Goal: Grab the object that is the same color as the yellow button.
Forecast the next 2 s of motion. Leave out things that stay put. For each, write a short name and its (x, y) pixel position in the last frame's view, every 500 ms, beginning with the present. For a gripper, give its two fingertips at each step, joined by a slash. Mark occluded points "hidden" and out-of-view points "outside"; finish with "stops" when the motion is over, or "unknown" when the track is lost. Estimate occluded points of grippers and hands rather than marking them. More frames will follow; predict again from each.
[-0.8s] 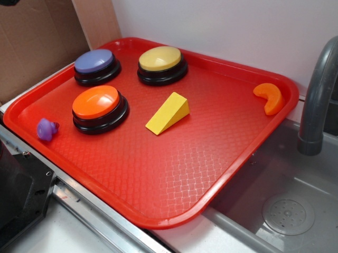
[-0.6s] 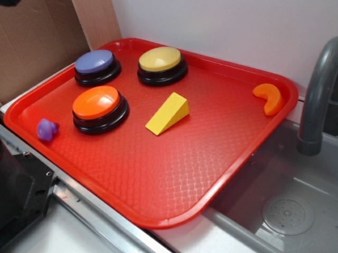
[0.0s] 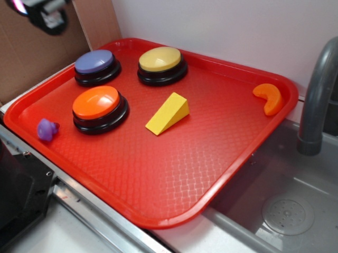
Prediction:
robot's right gripper: (36, 13)/(60, 25) (121, 49)/(146, 66) (155, 88)/(183, 104) (160, 106)/(188, 120) (163, 109)/(189, 122)

